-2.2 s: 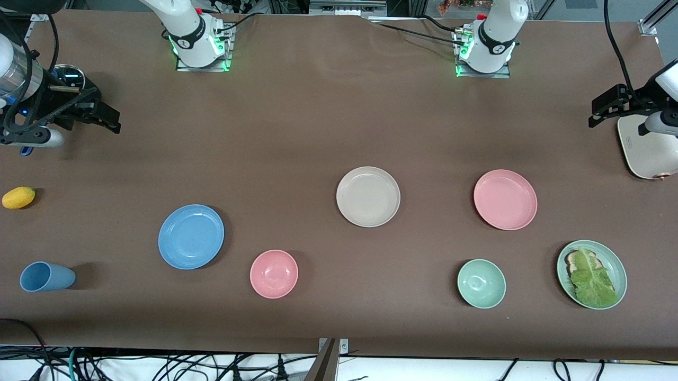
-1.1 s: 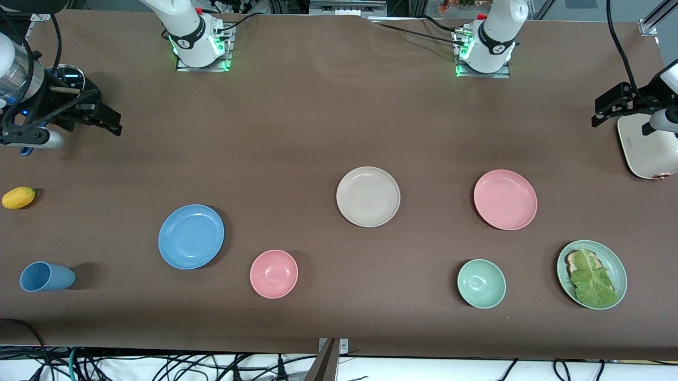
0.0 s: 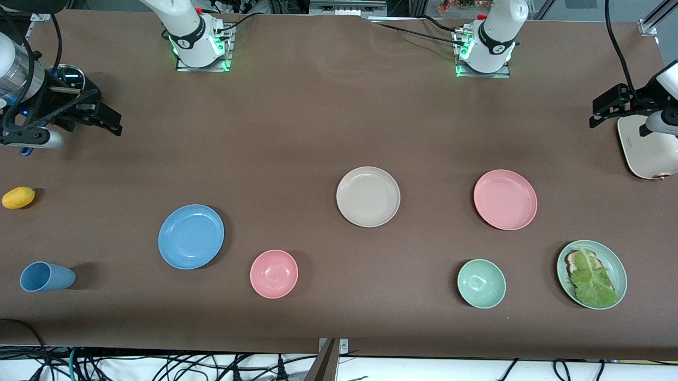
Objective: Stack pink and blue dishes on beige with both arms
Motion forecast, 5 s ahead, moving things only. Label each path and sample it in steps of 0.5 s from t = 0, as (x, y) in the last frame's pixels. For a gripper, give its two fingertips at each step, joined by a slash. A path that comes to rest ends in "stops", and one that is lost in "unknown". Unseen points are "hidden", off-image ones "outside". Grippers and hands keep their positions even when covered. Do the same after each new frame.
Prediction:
robot's left gripper: (592, 123)/(639, 131) (592, 123)/(639, 131) (592, 123)/(639, 131) (591, 125)/(637, 133) (574, 142)/(615, 150) (578, 153)/(616, 158) (569, 163)/(604, 167) (545, 191)/(574, 193) (528, 195)/(554, 197) (522, 195)/(542, 197) (529, 198)/(532, 198)
robot's right gripper: (75, 128)/(118, 132) (75, 128)/(118, 132) (75, 128)/(118, 132) (74, 130)/(118, 134) (77, 139)/(119, 143) (98, 158)/(138, 162) (119, 168)/(157, 171) (110, 180)/(148, 180) (113, 199)/(148, 198) (129, 223)/(161, 222) (137, 235)/(166, 234)

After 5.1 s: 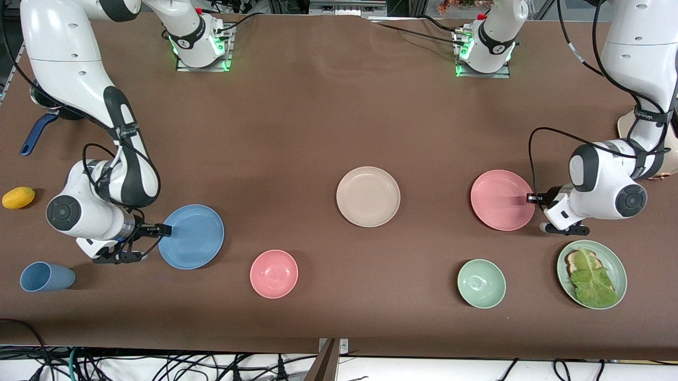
pink plate: (503, 200) (465, 207) (399, 200) (378, 198) (369, 197) stops
blue plate: (192, 237) (192, 237) (193, 233) (193, 231) (198, 214) (249, 187) (334, 186) (370, 190) (370, 190) (369, 191) (369, 196)
robot's left gripper: (530, 200)/(533, 200) (498, 200)/(499, 200) (429, 189)/(430, 189) (403, 187)/(406, 187) (411, 199)/(433, 193) (468, 203)/(497, 197) (525, 199)/(556, 197) (572, 162)/(611, 160) (578, 124)/(621, 124) (574, 133)/(616, 133) (580, 136)/(624, 136)
robot's right gripper: (138, 235)/(167, 234) (151, 233)/(173, 232) (161, 233)/(166, 233) (161, 235)/(163, 235) (157, 222)/(158, 222) (198, 190)/(199, 190) (311, 179)/(313, 179) (341, 180)/(342, 180) (340, 179)/(342, 180) (335, 180)/(345, 182) (276, 191)/(304, 199)

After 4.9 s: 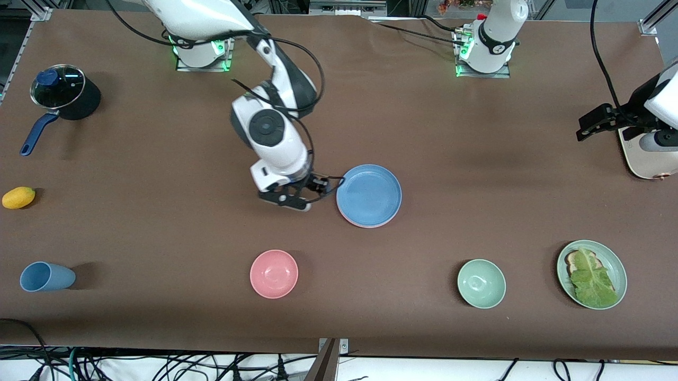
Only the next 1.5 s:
robot's right gripper: (297, 188)/(319, 194) (219, 196)/(252, 203) (136, 161)/(174, 165) (92, 137)/(134, 138)

